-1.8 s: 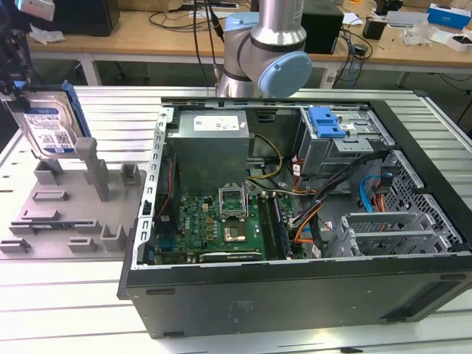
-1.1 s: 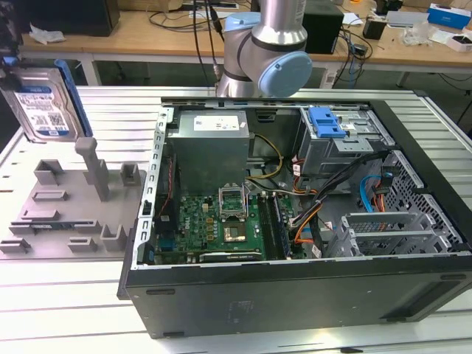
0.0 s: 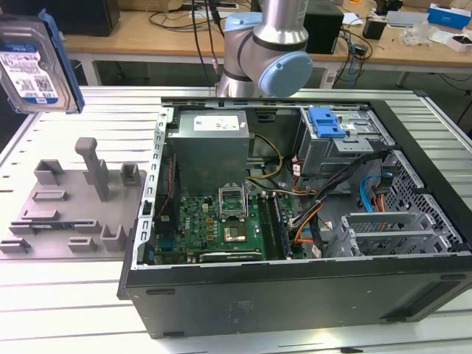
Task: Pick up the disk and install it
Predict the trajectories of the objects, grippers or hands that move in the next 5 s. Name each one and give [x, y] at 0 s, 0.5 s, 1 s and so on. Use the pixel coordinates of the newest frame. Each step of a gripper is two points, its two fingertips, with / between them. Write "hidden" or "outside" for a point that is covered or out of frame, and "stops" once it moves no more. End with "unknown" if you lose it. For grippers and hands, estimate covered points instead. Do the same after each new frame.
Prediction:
hard disk in blue caddy: [32, 66] [30, 55] [28, 51] [28, 50] [38, 52] [48, 54] [58, 56] [78, 58] [98, 63] [115, 69] [129, 73]
gripper: [4, 43]/outside outside outside outside outside [7, 23]/outside [24, 25]/[14, 33] [45, 26]/[36, 35] [68, 31]/[60, 40] [89, 37]/[82, 47] [103, 41]/[97, 51]

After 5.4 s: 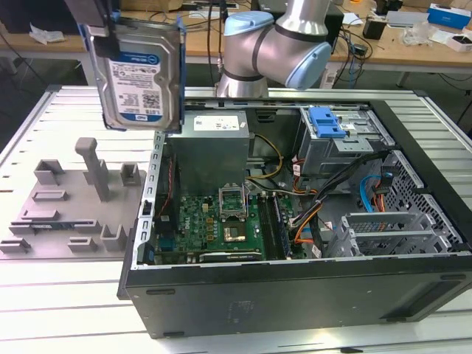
hard disk in blue caddy: [139, 76] [158, 80] [176, 84] [194, 89] [214, 96] [234, 103] [255, 109] [275, 116] [296, 122] [304, 125] [304, 125]
gripper: [114, 44]/[109, 54] [128, 46]/[122, 57] [146, 50]/[142, 62] [168, 55]/[165, 67] [190, 59]/[188, 72] [207, 65]/[206, 78] [228, 74]/[228, 88] [254, 82]/[256, 97] [276, 89]/[280, 104] stops

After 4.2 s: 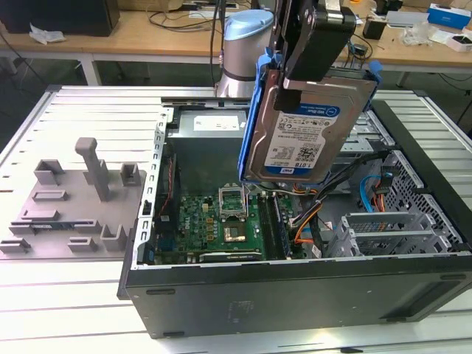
hard disk in blue caddy: [305, 125] [304, 125] [304, 125] [303, 125] [303, 125] [305, 125] [309, 123] [313, 122] [315, 122] [316, 122] [318, 126]
gripper: [279, 90]/[283, 106] [279, 90]/[283, 106] [279, 90]/[283, 106] [278, 90]/[282, 106] [278, 90]/[282, 106] [278, 90]/[282, 106] [283, 90]/[288, 106] [287, 89]/[292, 106] [288, 90]/[293, 107] [288, 91]/[293, 107] [289, 94]/[295, 111]

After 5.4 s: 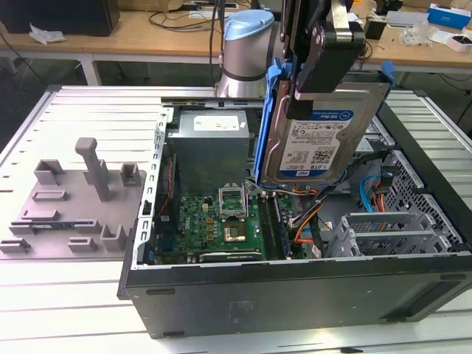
hard disk in blue caddy: [319, 128] [329, 134] [336, 138] [346, 145] [354, 148] [365, 152] [385, 158] [405, 163] [426, 169] stops
gripper: [291, 96]/[296, 114] [299, 100]/[304, 117] [308, 106]/[313, 123] [317, 112]/[323, 129] [325, 116]/[332, 134] [336, 121]/[344, 139] [353, 126]/[361, 145] [381, 132]/[391, 150] [409, 138]/[420, 157] stops

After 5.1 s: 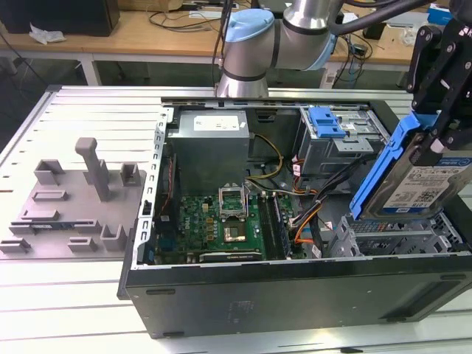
hard disk in blue caddy: [425, 171] [424, 172] [423, 174] [423, 176] [422, 180] [419, 184] [415, 190] [410, 198] [405, 205] [400, 212] [396, 217]
gripper: [409, 140]/[420, 159] [408, 142]/[419, 161] [408, 144]/[419, 163] [407, 147]/[419, 166] [406, 150]/[418, 169] [404, 154]/[415, 173] [399, 161]/[410, 180] [394, 170]/[404, 189] [388, 179]/[398, 198] [383, 188]/[392, 206] [378, 195]/[387, 213]

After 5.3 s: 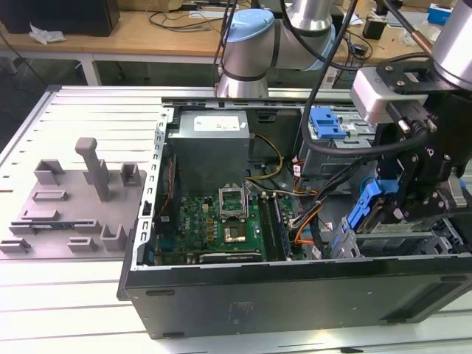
hard disk in blue caddy: [395, 220] [383, 234] [376, 242] stops
gripper: [377, 197]/[386, 216] [374, 189]/[390, 222] [373, 188]/[390, 223] [373, 188]/[390, 223] [372, 188]/[390, 223] [362, 170]/[378, 201] [365, 178]/[385, 205] [371, 188]/[394, 212] [380, 198]/[403, 216] [389, 204]/[411, 215] [388, 185]/[409, 193]

